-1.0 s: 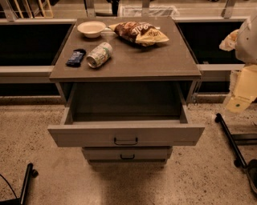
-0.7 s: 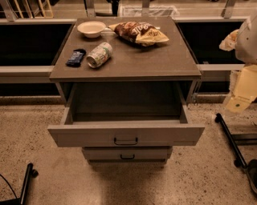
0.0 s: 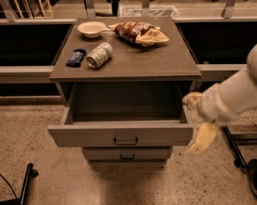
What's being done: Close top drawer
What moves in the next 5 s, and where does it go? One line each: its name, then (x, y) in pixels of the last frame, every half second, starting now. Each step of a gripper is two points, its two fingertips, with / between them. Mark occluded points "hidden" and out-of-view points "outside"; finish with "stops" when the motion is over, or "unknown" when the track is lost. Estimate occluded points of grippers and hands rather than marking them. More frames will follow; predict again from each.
grey drawer with black handle: (126, 116) (126, 116) (126, 116) (126, 116) (126, 116) (126, 115) (126, 112) (126, 108) stops
robot gripper: (183, 101)/(187, 153) (170, 134)/(172, 161) (163, 153)/(163, 156) (159, 152)/(159, 155) (152, 149)/(153, 152) (149, 143)/(147, 151) (152, 133)/(145, 155) (155, 123)/(143, 160) (157, 119)/(142, 161) (147, 127)/(139, 153) (141, 136)/(141, 139)

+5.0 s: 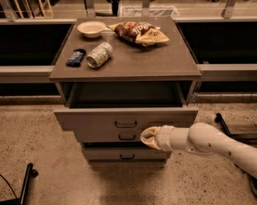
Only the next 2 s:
grey drawer with black handle: (126, 106) (126, 106) (126, 106) (126, 103) (126, 100)
robot gripper: (141, 136)/(141, 139) (143, 132)/(142, 135) (144, 129)/(143, 132) (148, 122)/(142, 140) (153, 114)/(141, 148)

